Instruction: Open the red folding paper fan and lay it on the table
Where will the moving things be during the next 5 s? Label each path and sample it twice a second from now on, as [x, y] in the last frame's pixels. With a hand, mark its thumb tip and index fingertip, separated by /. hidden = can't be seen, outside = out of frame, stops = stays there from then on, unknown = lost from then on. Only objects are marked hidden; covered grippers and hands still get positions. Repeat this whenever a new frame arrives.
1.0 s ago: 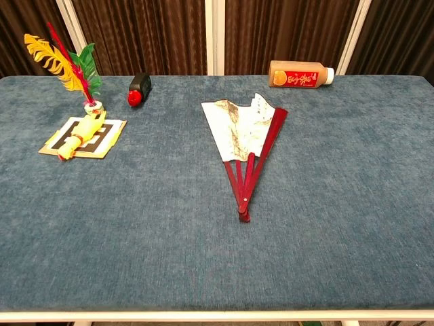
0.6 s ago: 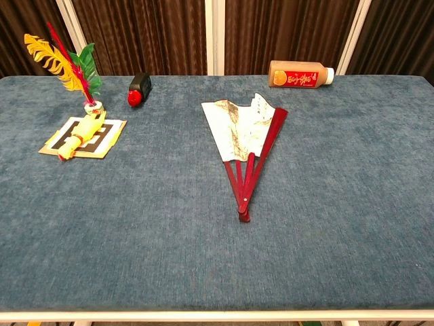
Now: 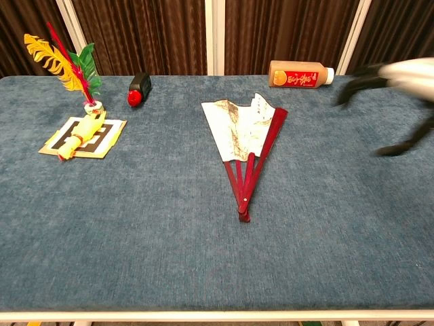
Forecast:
red folding paper fan: [244, 141] [244, 141] [239, 139] [231, 134] [221, 112] [210, 83] [176, 64] [142, 62] [127, 64] [129, 67] [149, 74]
left robot hand: outside outside outside outside outside outside [119, 101]/[117, 67] [151, 103]/[147, 60] [165, 104]/[156, 65] [165, 97]/[144, 76] [151, 100]/[126, 85]
right robot hand: [376, 153]/[338, 104] [286, 162]/[262, 135] [262, 154]/[252, 145] [251, 148]/[242, 142] [246, 113]/[237, 108] [248, 75]/[236, 71] [225, 63]/[211, 56] [193, 63]/[180, 56] [179, 65]/[166, 58] [179, 67]/[167, 60] [191, 66]/[179, 59]

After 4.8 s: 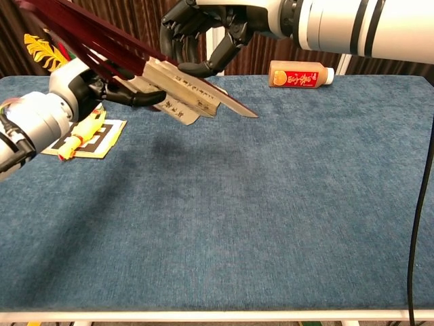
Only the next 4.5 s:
red folding paper fan: [137, 71] [167, 78] [195, 79] [200, 77] [214, 79] [214, 89] [220, 106] [234, 132] [239, 143] [239, 143]
left robot hand: [163, 96]/[138, 81] [133, 107]/[108, 91] [101, 111]/[89, 93] [93, 102]/[78, 86] [90, 107]/[77, 87] [91, 115]/[92, 84] [89, 121]/[96, 69] [81, 122]/[86, 48] [53, 111]/[56, 34] outside
right robot hand: [180, 67]/[168, 60] [207, 64]/[195, 57] [243, 64]/[230, 58] [290, 65]/[276, 57] [318, 73]/[304, 65] [316, 80]/[303, 72] [317, 99]/[305, 91] [337, 139]/[311, 103] [386, 145]/[344, 58] outside

